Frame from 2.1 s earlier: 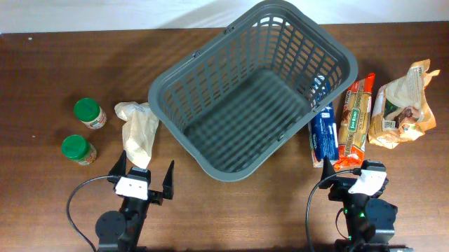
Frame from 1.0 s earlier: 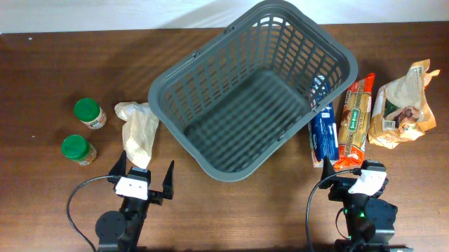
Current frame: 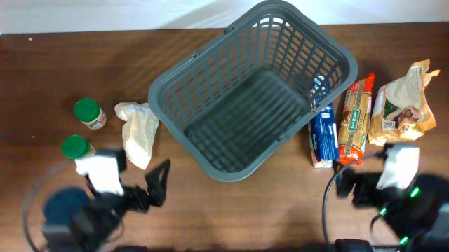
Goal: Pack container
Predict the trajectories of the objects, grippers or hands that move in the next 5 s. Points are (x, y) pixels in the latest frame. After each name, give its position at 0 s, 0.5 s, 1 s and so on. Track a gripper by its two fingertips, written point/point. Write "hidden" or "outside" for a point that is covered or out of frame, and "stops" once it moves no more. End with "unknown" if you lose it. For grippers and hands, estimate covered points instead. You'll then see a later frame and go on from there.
grey plastic basket: (253, 91) (253, 91) (253, 91) (253, 91) (253, 91) (249, 85) (246, 77) (248, 68) (250, 64) (249, 64) (241, 64)
robot's left gripper: (125, 155)/(165, 159) (131, 116)/(153, 117) (195, 168)/(195, 168) (247, 199)/(247, 199) (265, 196)/(265, 196) (257, 182)/(257, 182) (232, 159)/(232, 159) (203, 138)/(203, 138) (188, 140)/(188, 140) (110, 148)/(124, 148) (92, 160)/(107, 159)
robot's right gripper: (338, 159)/(380, 157) (352, 117)/(386, 111) (358, 95)/(359, 95) (348, 77)/(350, 77) (341, 69)/(341, 69) (335, 67)/(335, 67) (334, 70)/(334, 70) (331, 75)/(331, 75) (334, 65)/(334, 65) (377, 37)/(377, 37) (325, 53)/(325, 53)

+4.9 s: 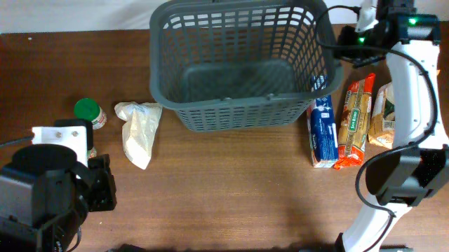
grey plastic basket: (245, 64) (227, 64) stops
orange snack bag: (403, 109) (403, 109) (403, 109) (403, 109) (400, 111) (398, 114) (357, 82) (305, 41) (269, 59) (265, 69) (262, 73)
robot's left gripper: (92, 160)/(107, 159) (86, 160)/(113, 158) (62, 161)/(120, 155) (53, 155)/(112, 147) (69, 140)/(125, 135) stops
robot's right gripper: (332, 52)/(332, 52) (331, 57)/(331, 57) (383, 56)/(418, 71) (401, 72)/(433, 90) (382, 106)/(402, 118) (392, 111)/(394, 112) (422, 47)/(425, 48) (298, 10)/(302, 10) (266, 57)/(268, 57) (249, 66)/(279, 70) outside/(431, 8)

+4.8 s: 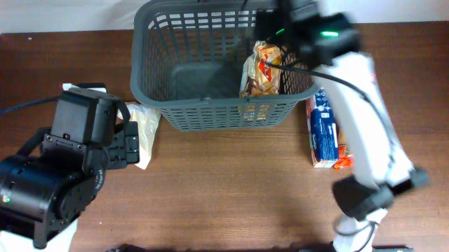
orange spaghetti packet: (355, 122) (355, 122) (355, 122) (359, 120) (379, 74) (307, 52) (218, 45) (206, 59) (210, 72) (213, 76) (213, 76)
robot's right gripper: (269, 15)/(312, 20) (406, 49)/(444, 72) (355, 102)/(384, 117) (349, 133)/(354, 136) (372, 87)/(373, 88) (269, 24)/(272, 21) (214, 46)/(215, 44) (223, 65)/(224, 63) (220, 61)/(233, 45) (365, 14)/(400, 20) (329, 85)/(353, 94)

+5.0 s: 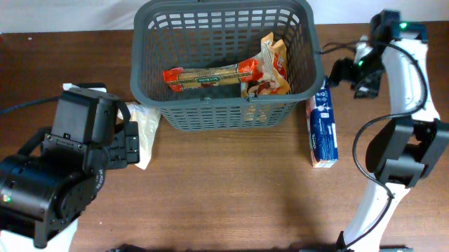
blue tissue pack: (322, 122) (329, 87) (336, 51) (278, 36) (215, 55) (222, 55) (209, 64) stops
robot's left gripper: (70, 138)/(126, 134) (70, 138)/(126, 134) (70, 138)/(126, 134) (70, 138)/(126, 134) (70, 138)/(126, 134) (70, 138)/(126, 134) (72, 130)/(127, 125) (58, 104)/(113, 94) (77, 106)/(117, 100) (113, 123)/(143, 122) (132, 137)/(157, 139)
robot's right gripper: (329, 85)/(353, 94) (316, 121)/(319, 122) (347, 86)/(349, 86) (256, 29)/(257, 27) (217, 56)/(218, 51) (217, 57)/(227, 43) outside (407, 47)/(438, 69) (408, 63)/(436, 88) stops

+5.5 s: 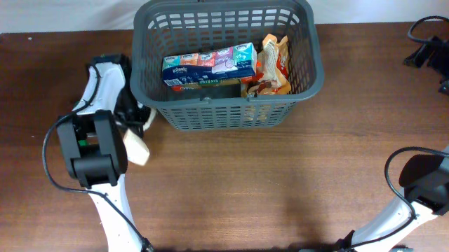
cream plastic bag: (138, 133) (166, 101) (195, 69) (216, 44) (206, 46) (196, 48) stops
robot's left gripper: (139, 135)/(139, 135) (93, 28)/(94, 28) (182, 9)/(183, 10) (193, 27)/(205, 61) (116, 23)/(158, 45) (33, 82)/(78, 80) (68, 111)/(101, 109) (82, 116)/(111, 113) (90, 116)/(108, 115) (91, 112)/(107, 111) (77, 7)/(102, 14)

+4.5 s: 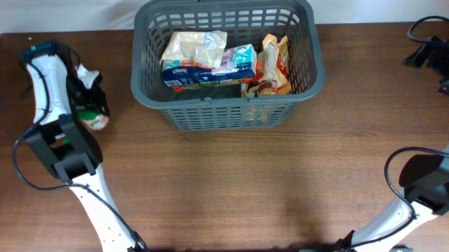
green-lidded jar: (92, 115) hidden hidden hidden (184, 106) stops
robot's left gripper: (91, 112)/(107, 111) (77, 7)/(102, 14) (198, 55)/(209, 74) (190, 103)/(199, 117) (179, 68)/(203, 93) (65, 55)/(113, 64) (66, 133)/(99, 123) (71, 151)/(103, 139) (67, 159)/(99, 147) (72, 162)/(101, 150) (77, 162)/(100, 152)

